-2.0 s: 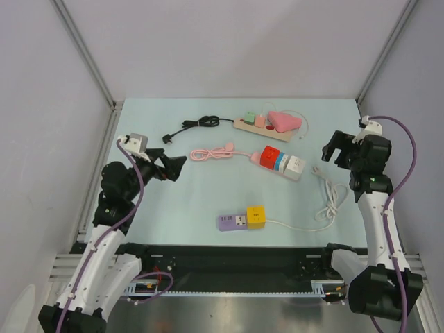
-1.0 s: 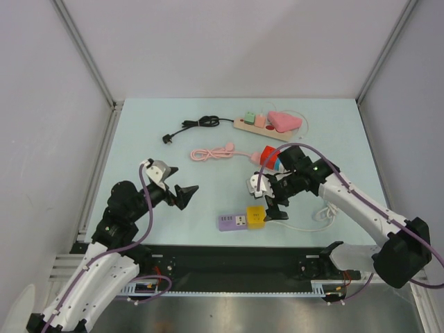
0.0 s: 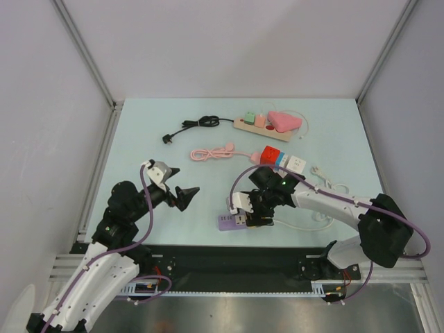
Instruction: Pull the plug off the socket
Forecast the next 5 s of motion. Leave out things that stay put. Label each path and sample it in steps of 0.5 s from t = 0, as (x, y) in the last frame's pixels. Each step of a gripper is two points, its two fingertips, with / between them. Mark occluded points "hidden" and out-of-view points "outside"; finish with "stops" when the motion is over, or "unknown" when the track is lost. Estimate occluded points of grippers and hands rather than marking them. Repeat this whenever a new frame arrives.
yellow cube adapter: (256, 217) (262, 197) (264, 190) (265, 191) (263, 193) (264, 196) (265, 191) (264, 187) (286, 158) (331, 127) (334, 123)
purple power strip: (241, 222) (246, 197) (249, 189) (250, 189) (249, 191) (249, 191) (249, 187) (243, 194) (242, 198) (239, 204) (238, 207)
robot's left gripper: (181, 170)/(199, 187) (187, 171)/(204, 183) (215, 186)/(227, 184) (226, 186)/(239, 183) (236, 186)/(244, 184) (237, 184)/(242, 183) (239, 177)/(244, 176) (235, 184)/(240, 184) (233, 189)/(238, 190) (230, 196)/(234, 196) (228, 200)/(232, 201)
robot's right gripper: (256, 226)/(252, 209) (258, 210)/(257, 195) (265, 199)/(268, 184) (263, 198)/(266, 184) (262, 200)/(265, 186) (261, 205)/(266, 190) (266, 196)/(271, 183) (260, 199)/(265, 184) (281, 164)/(291, 152) (325, 128)/(340, 129) (329, 119)/(343, 120)

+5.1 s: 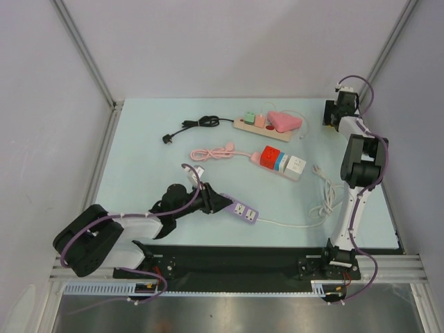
purple power strip: (237, 208) (237, 210) (235, 211) (234, 216) stops
pink power strip: (275, 167) (275, 167) (275, 167) (275, 167) (275, 167) (275, 167) (275, 167) (275, 167) (273, 168) (264, 172) (257, 176)
red cube adapter: (270, 157) (270, 157) (270, 157) (270, 157) (270, 157) (270, 157) (270, 157) (270, 157) (268, 158) (258, 162) (252, 163)
slim blue adapter: (279, 161) (279, 161) (279, 161) (279, 161) (279, 161) (279, 161) (279, 161) (279, 161) (277, 162) (268, 166) (261, 167)
slim white adapter: (284, 164) (284, 164) (284, 164) (284, 164) (284, 164) (284, 164) (284, 164) (284, 164) (282, 165) (272, 168) (266, 170)
white cube adapter: (295, 167) (295, 167) (295, 167) (295, 167) (295, 167) (295, 167) (295, 167) (295, 167) (293, 168) (283, 172) (276, 174)
robot's left gripper: (228, 200)/(232, 201) (227, 201)/(231, 202) (224, 203)/(229, 203) (213, 211)/(224, 210) (199, 196)/(218, 200) (209, 175)/(228, 186) (200, 172)/(220, 182) (192, 181)/(212, 189) (197, 186)/(216, 191) (211, 187)/(226, 188) (222, 178)/(235, 171)
robot's right gripper: (329, 121)/(343, 122) (327, 121)/(349, 123) (324, 112)/(348, 107) (298, 158)/(313, 148) (297, 160)/(311, 148) (295, 166)/(309, 153) (285, 169)/(298, 153) (290, 177)/(300, 160) (289, 176)/(295, 164) (279, 180)/(284, 168) (270, 183)/(276, 173)

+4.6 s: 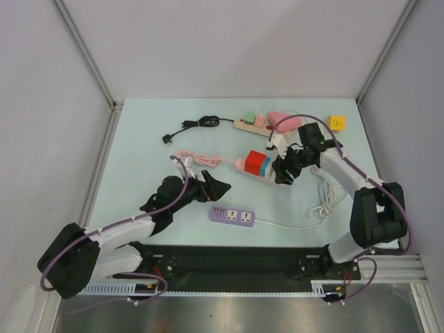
pink power strip: (260, 173) (256, 177) (254, 178) (252, 178) (251, 179) (247, 184) (246, 187) stops
red cube adapter: (255, 162) (251, 163) (250, 162) (249, 162) (249, 164) (246, 169) (245, 172) stops
slim blue adapter: (264, 166) (260, 168) (259, 167) (258, 168) (257, 171) (254, 177) (253, 181) stops
slim white adapter: (269, 169) (265, 170) (264, 170) (263, 171) (261, 174) (257, 181) (256, 185) stops
white cube adapter: (280, 173) (276, 174) (274, 174) (272, 176) (271, 179) (272, 177) (301, 157) hidden hidden hidden (338, 150)
robot's left gripper: (215, 185)/(230, 185) (224, 176)/(236, 167) (229, 170)/(240, 156) (237, 165)/(240, 160) (233, 165)/(236, 160) stops
robot's right gripper: (276, 181)/(281, 169) (269, 183)/(275, 174) (269, 182)/(275, 174) (266, 184)/(272, 178) (261, 188)/(269, 180) (268, 178)/(273, 171) (287, 161)/(299, 156) (331, 143)/(346, 145) (331, 138)/(346, 139) (329, 136)/(350, 138) (329, 125)/(353, 125)

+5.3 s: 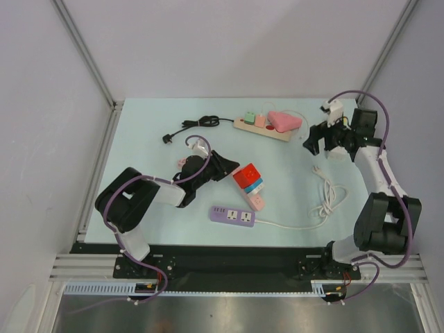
robot's right gripper: (303, 145)/(321, 134) (273, 195)/(273, 171) (263, 207)/(257, 184) (260, 206)/(255, 189) (260, 212)/(254, 196) (255, 211)/(248, 194) (256, 211)/(249, 196) (260, 211)/(254, 196) (261, 206)/(257, 191) (260, 206)/(257, 194) (257, 200)/(255, 194)

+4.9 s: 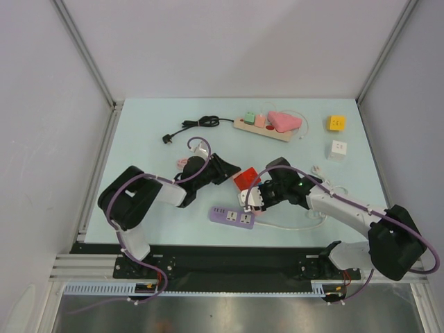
robot's right gripper: (257, 200)/(255, 194) (260, 202)/(258, 197) (263, 197)/(262, 193) (274, 195)/(273, 190) (316, 158)/(320, 156) (323, 140)/(326, 140) (325, 144)/(329, 145) (326, 139)/(334, 139) (316, 127)/(326, 125) (276, 187)/(278, 168) (260, 205)/(255, 184)

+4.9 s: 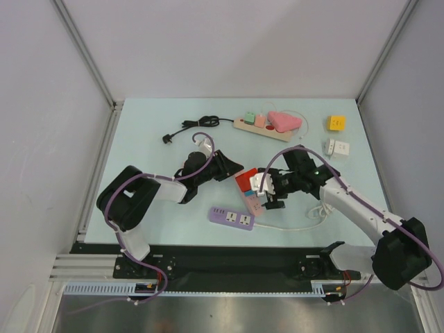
robot's right gripper: (262, 205)/(257, 183) (259, 203)/(254, 184) (260, 203)/(256, 190) (262, 210)/(258, 199) (261, 206)/(258, 194) (262, 203)/(258, 191) (259, 200)/(256, 187) (255, 201)/(252, 191) (254, 196)/(252, 192) (263, 194)/(261, 190) (275, 185)/(275, 181)

